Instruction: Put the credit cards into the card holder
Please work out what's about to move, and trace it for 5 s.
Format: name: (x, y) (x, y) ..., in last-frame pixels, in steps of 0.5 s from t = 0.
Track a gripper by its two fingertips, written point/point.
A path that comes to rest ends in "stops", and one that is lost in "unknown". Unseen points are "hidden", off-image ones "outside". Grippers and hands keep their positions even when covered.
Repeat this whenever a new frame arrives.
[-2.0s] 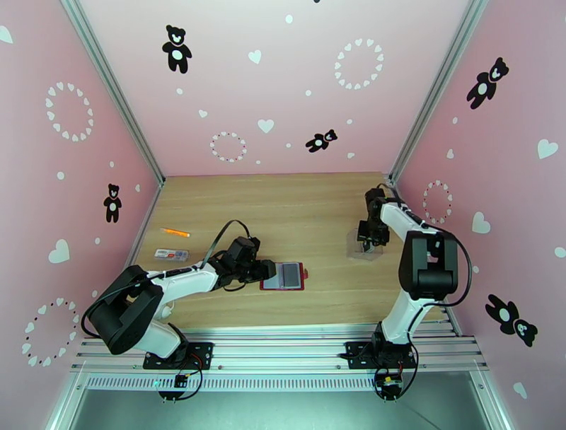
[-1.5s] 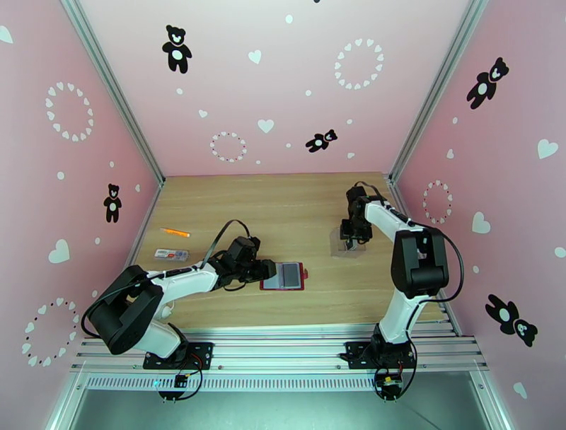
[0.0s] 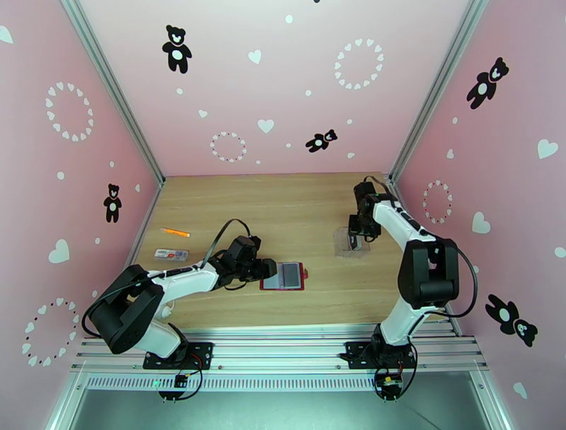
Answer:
clear plastic card box: (352, 242) (352, 242) (353, 242) (358, 243) (361, 243) stops
black credit card: (352, 240) (352, 240) (354, 240) (359, 242) (362, 242) (365, 241) (336, 243) (302, 256) (287, 266) (286, 268) (284, 270)
right gripper: (351, 237)/(361, 240) (350, 241)/(359, 243) (352, 242)/(359, 243) (358, 242)/(363, 243) (360, 242)/(364, 243) (363, 242)/(366, 243) (336, 241)/(338, 245) (304, 253)/(306, 257) (290, 263)/(292, 267) stops

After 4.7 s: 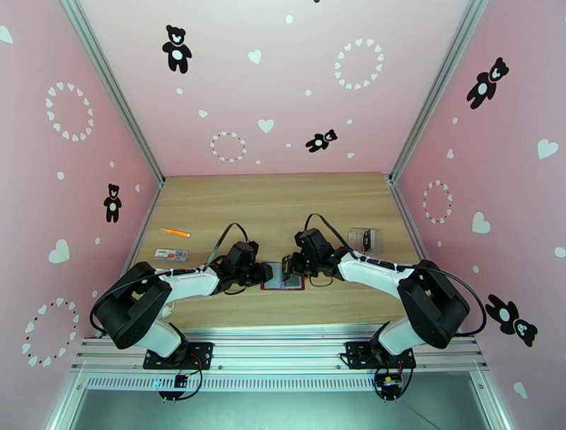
black credit card: (286, 268) (283, 271) (282, 272) (282, 273) (281, 273) (276, 273) (271, 274) stops
right gripper: (288, 265)/(290, 269) (286, 266)/(288, 271) (286, 268)/(287, 272) (285, 269)/(287, 273) (283, 270)/(285, 275) (277, 271)/(279, 275) (274, 271)/(275, 275) (273, 270)/(275, 273) stops

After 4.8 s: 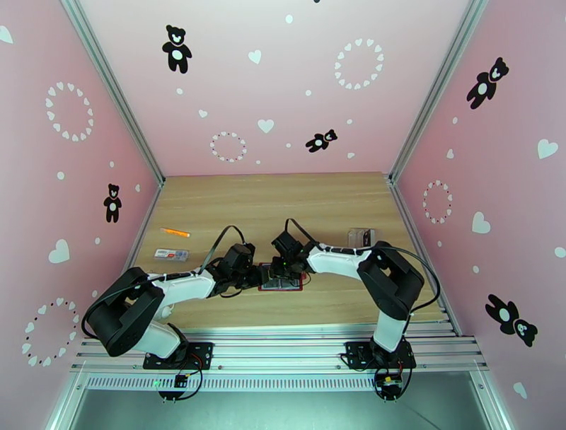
right gripper: (269, 270)/(271, 273) (269, 271)/(271, 274) (269, 271)/(271, 275) (270, 270)/(272, 274) (270, 269)/(273, 273) (271, 267)/(273, 271) (285, 271)/(288, 275) (292, 276)/(296, 279) stops

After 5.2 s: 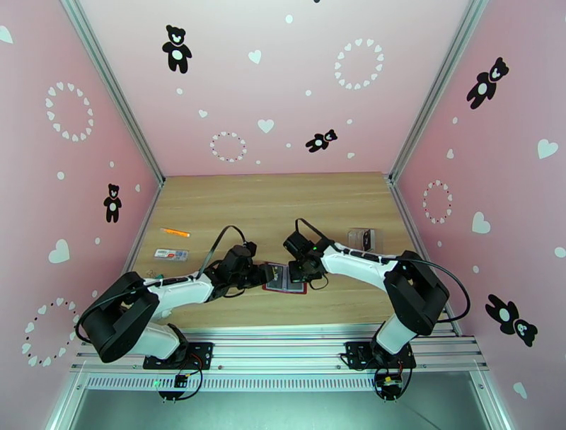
red card holder: (285, 278) (290, 277) (293, 278) stops
left gripper: (272, 272)/(267, 277) (281, 269)/(272, 274) (292, 273)/(282, 278) (292, 276)/(284, 279) (291, 275)/(285, 279) (285, 273)/(278, 276) (286, 276)/(279, 280) stops
right gripper: (291, 277)/(294, 280) (290, 277)/(293, 280) (303, 273)/(306, 279) (305, 272)/(307, 278) (302, 273)/(304, 279) (299, 274)/(302, 279) stops

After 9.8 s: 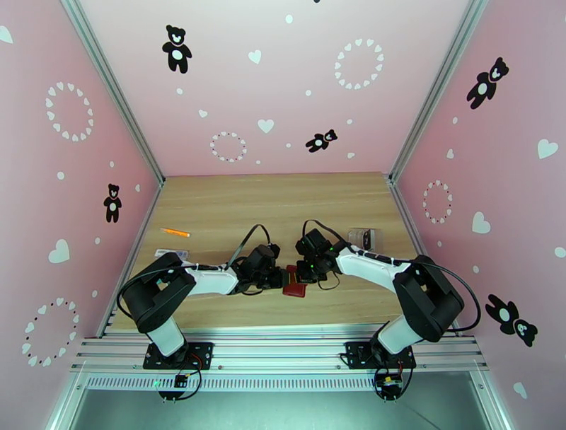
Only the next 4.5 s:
left gripper: (289, 279)/(283, 280) (289, 279)/(283, 280) (289, 279)/(283, 280) (289, 279)/(283, 280) (289, 279)/(283, 280) (263, 256)/(244, 259) (237, 234)/(206, 237) (225, 228)/(190, 232) (216, 227)/(179, 231) (207, 226)/(168, 230)
right gripper: (295, 275)/(299, 280) (295, 275)/(299, 280) (294, 275)/(298, 280) (294, 275)/(297, 280) (295, 275)/(299, 280) (302, 256)/(318, 254) (308, 237)/(337, 229) (320, 233)/(353, 227) (332, 233)/(369, 231) (345, 234)/(385, 234)

